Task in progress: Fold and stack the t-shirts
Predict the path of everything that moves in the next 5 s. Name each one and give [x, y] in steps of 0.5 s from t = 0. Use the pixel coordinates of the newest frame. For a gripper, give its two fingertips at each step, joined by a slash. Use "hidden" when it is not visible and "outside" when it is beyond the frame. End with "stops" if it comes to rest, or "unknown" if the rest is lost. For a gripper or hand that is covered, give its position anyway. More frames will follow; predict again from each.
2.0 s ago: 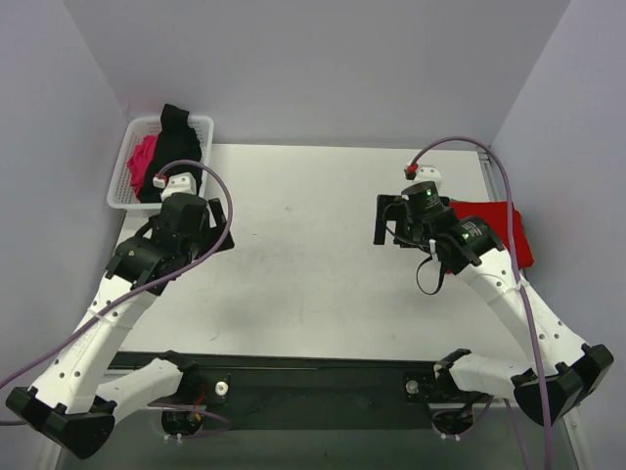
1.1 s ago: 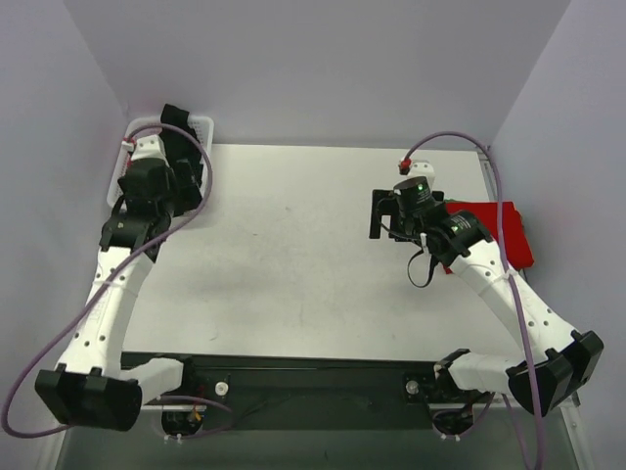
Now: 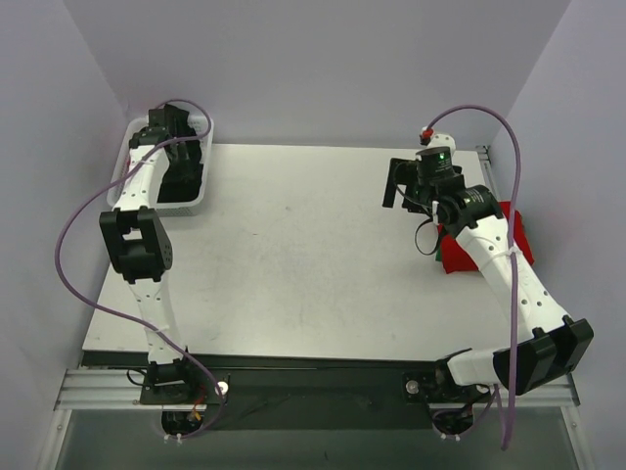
black t-shirt: [173, 159] [173, 159] [189, 154] [205, 149] [260, 178] [296, 254] [296, 254] [296, 254] [299, 253] [303, 245] [300, 227]
robot's left gripper: [162, 187]/[184, 182] [171, 184]/[171, 184] [139, 102]/[139, 102] [135, 7]/[135, 7] [248, 41]/[253, 41] [266, 235]/[288, 231] [236, 274]/[261, 269] [248, 283]/[270, 277] [259, 282]/[275, 278] [265, 272]/[267, 271] [258, 230]/[260, 229]
robot's right gripper: [389, 196]/[426, 201] [387, 197]/[423, 202] [385, 201]/[421, 207] [385, 203]/[421, 210] [388, 211]/[423, 219] [381, 231]/[415, 236] [351, 258]/[382, 260] [362, 253]/[389, 259] [373, 250]/[394, 255] [379, 253]/[381, 253] [386, 245]/[386, 245]

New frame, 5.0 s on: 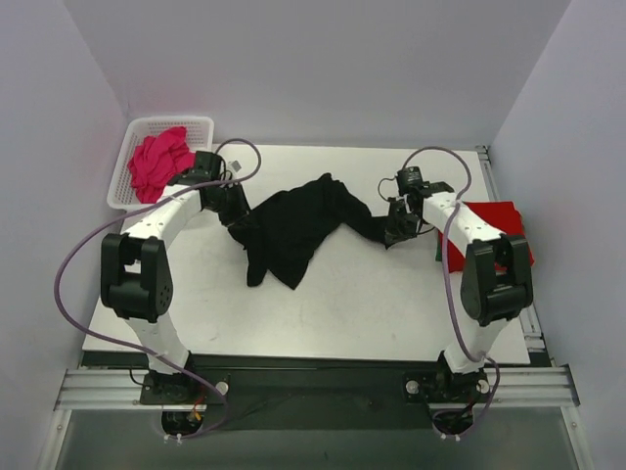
black t-shirt: [299, 225] [289, 232] [289, 243] [289, 249] [286, 251] [286, 251] [286, 251] [280, 235] [287, 222] [286, 210] [260, 199]
robot's left gripper: [256, 226]/[258, 225] [224, 212]/[226, 211] [209, 215]/[214, 213] [194, 246]/[211, 240] [193, 279]/[209, 269] [194, 290]/[209, 279] [190, 297]/[204, 287] [182, 242]/[182, 242] [99, 174]/[99, 174] [72, 148]/[72, 148] [42, 3]/[42, 3]
robot's right gripper: [387, 242]/[387, 242] [405, 217]/[405, 217] [414, 222]/[414, 222] [418, 217]/[418, 217] [409, 229]/[409, 229] [407, 231]/[407, 231] [407, 232]/[407, 232] [413, 196]/[413, 196] [459, 143]/[459, 143] [482, 133]/[482, 133] [508, 150]/[508, 150]

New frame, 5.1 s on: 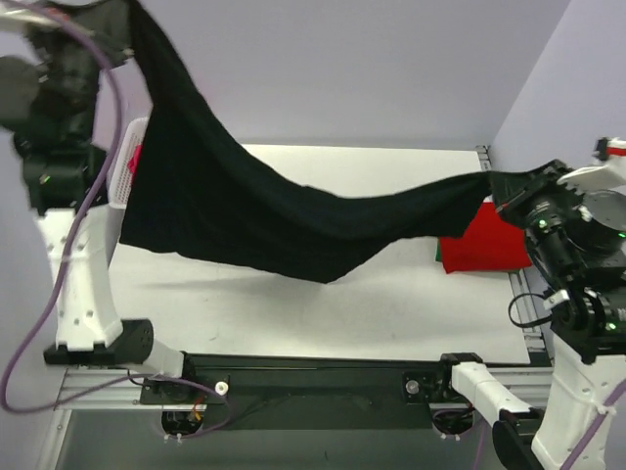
black t-shirt: [252, 196] [312, 179] [294, 189] [264, 224] [322, 269] [353, 254] [353, 253] [347, 248] [336, 236] [328, 225] [328, 224]
robot's left gripper: outside [253, 57]/[253, 57] [156, 4]/[156, 4] outside [304, 102]/[328, 103] [295, 168]/[322, 166] [293, 260]/[320, 254] [285, 259]/[311, 250] [268, 222]/[291, 210] [256, 214]/[282, 207] [214, 280]/[242, 272]
robot's right gripper: [493, 170]/[493, 170] [453, 232]/[453, 232] [495, 194]/[495, 194] [488, 209]/[488, 209] [458, 267]/[458, 267] [447, 277]/[447, 277] [441, 279]/[441, 279] [435, 287]/[435, 287] [410, 274]/[410, 274] [391, 253]/[391, 253] [391, 268]/[391, 268]

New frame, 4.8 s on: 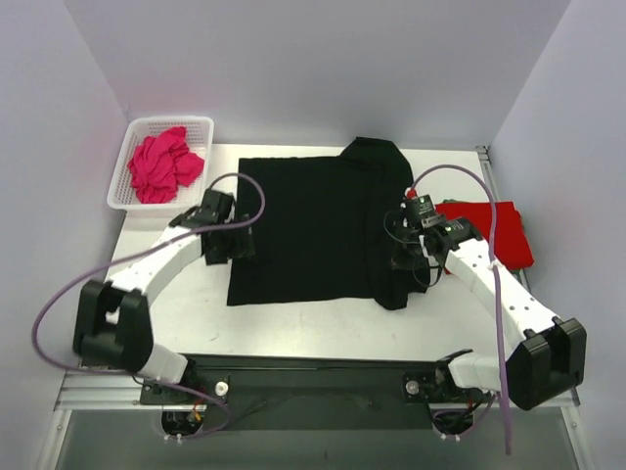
black t-shirt: [328, 224] [328, 224] [328, 224] [328, 224] [321, 226] [315, 232] [317, 235] [317, 232] [318, 228] stops
robot's left gripper: [227, 261]/[255, 255] [211, 303]/[235, 295] [214, 308]/[235, 301] [221, 307]/[238, 302] [218, 290]/[218, 290] [192, 284]/[192, 284] [195, 283]/[195, 283] [195, 274]/[195, 274] [191, 266]/[191, 266] [186, 257]/[186, 257] [188, 255]/[188, 255]
robot's right gripper: [391, 265]/[391, 265] [391, 274]/[391, 274] [391, 277]/[391, 277] [390, 278]/[390, 278] [395, 277]/[395, 277] [415, 289]/[427, 293] [396, 297]/[411, 302] [397, 306]/[413, 312] [406, 301]/[406, 301] [406, 263]/[415, 266] [409, 302]/[421, 307]

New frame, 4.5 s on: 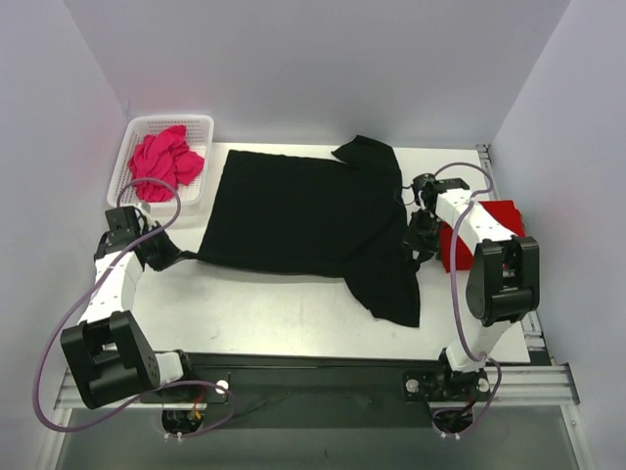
black t-shirt: [319, 223] [318, 224] [318, 225] [318, 226] [317, 228] [317, 228] [315, 233] [313, 238] [316, 200] [295, 179] [275, 227]
robot's left gripper: [185, 257]/[185, 257] [187, 256]/[187, 256] [189, 253]/[189, 253] [191, 253]/[191, 253] [192, 255]/[192, 255] [192, 255]/[192, 255] [185, 258]/[185, 258] [185, 258]/[185, 258] [188, 153]/[188, 153] [112, 101]/[112, 101] [104, 79]/[104, 79]
robot's right gripper: [408, 264]/[414, 266] [409, 299]/[421, 304] [409, 320]/[419, 325] [404, 326]/[413, 331] [405, 331]/[408, 333] [407, 329]/[407, 329] [405, 337]/[405, 337] [409, 320]/[409, 321] [425, 186]/[425, 186] [487, 150]/[487, 150] [502, 135]/[502, 135]

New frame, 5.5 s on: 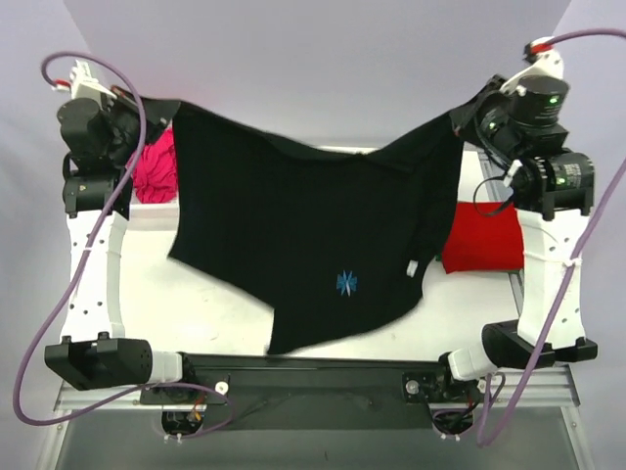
black t-shirt: [318, 223] [327, 141] [321, 202] [326, 256] [314, 280] [312, 281] [313, 281] [316, 261] [315, 249] stops
robot's left gripper: [172, 99]/[172, 99] [115, 37]/[115, 37] [40, 68]/[40, 68] [195, 124]/[198, 121] [233, 150]/[255, 137] [231, 234]/[255, 221] [233, 257]/[257, 244] [240, 239]/[262, 226] [243, 224]/[266, 213] [204, 243]/[229, 230] [174, 304]/[188, 290]
robot's right gripper: [457, 111]/[457, 111] [565, 88]/[566, 88] [621, 65]/[621, 65] [441, 65]/[443, 66] [401, 157]/[429, 169] [369, 222]/[398, 233] [370, 246]/[398, 258] [372, 227]/[399, 239] [372, 210]/[397, 223] [374, 195]/[400, 208] [372, 208]/[400, 220]

